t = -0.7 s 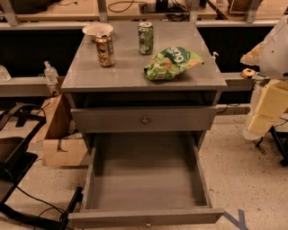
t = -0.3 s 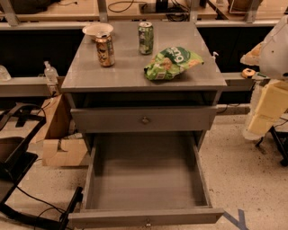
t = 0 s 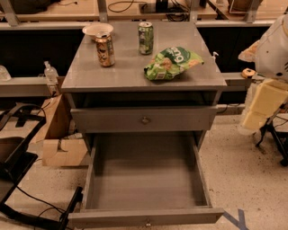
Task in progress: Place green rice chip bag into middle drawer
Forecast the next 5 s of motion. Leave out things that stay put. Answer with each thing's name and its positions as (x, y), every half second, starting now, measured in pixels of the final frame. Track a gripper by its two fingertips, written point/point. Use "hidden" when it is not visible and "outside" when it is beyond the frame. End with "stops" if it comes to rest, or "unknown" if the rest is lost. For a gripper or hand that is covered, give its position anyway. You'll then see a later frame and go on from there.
green rice chip bag: (172, 64) (172, 64) (172, 64) (172, 64) (172, 64) (172, 64) (172, 64) (171, 63) (170, 62) (169, 62) (171, 57)
robot gripper: (244, 132)/(240, 56) (224, 112)/(222, 40) (210, 89)/(212, 22) (205, 86)/(207, 21) (193, 78)/(196, 18) (181, 71)/(182, 17) (174, 74)/(173, 31) (169, 76)/(167, 44) (168, 73)/(166, 49) (167, 71)/(166, 54) (171, 66)/(168, 50)

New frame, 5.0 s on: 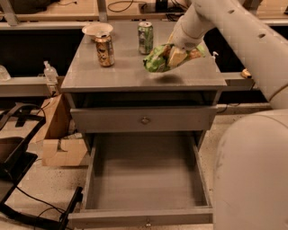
green rice chip bag: (171, 57) (173, 53) (171, 72) (162, 110) (158, 124) (160, 136) (164, 150) (168, 159) (168, 160) (164, 168) (154, 190)
robot gripper: (171, 66)/(168, 50) (171, 64)/(168, 47) (168, 83)/(166, 65) (158, 119)/(158, 104) (155, 133)/(155, 118) (157, 145)/(158, 130) (161, 158)/(161, 144) (164, 167)/(164, 154) (164, 168)/(164, 155) (163, 171)/(165, 151) (164, 178)/(170, 140)

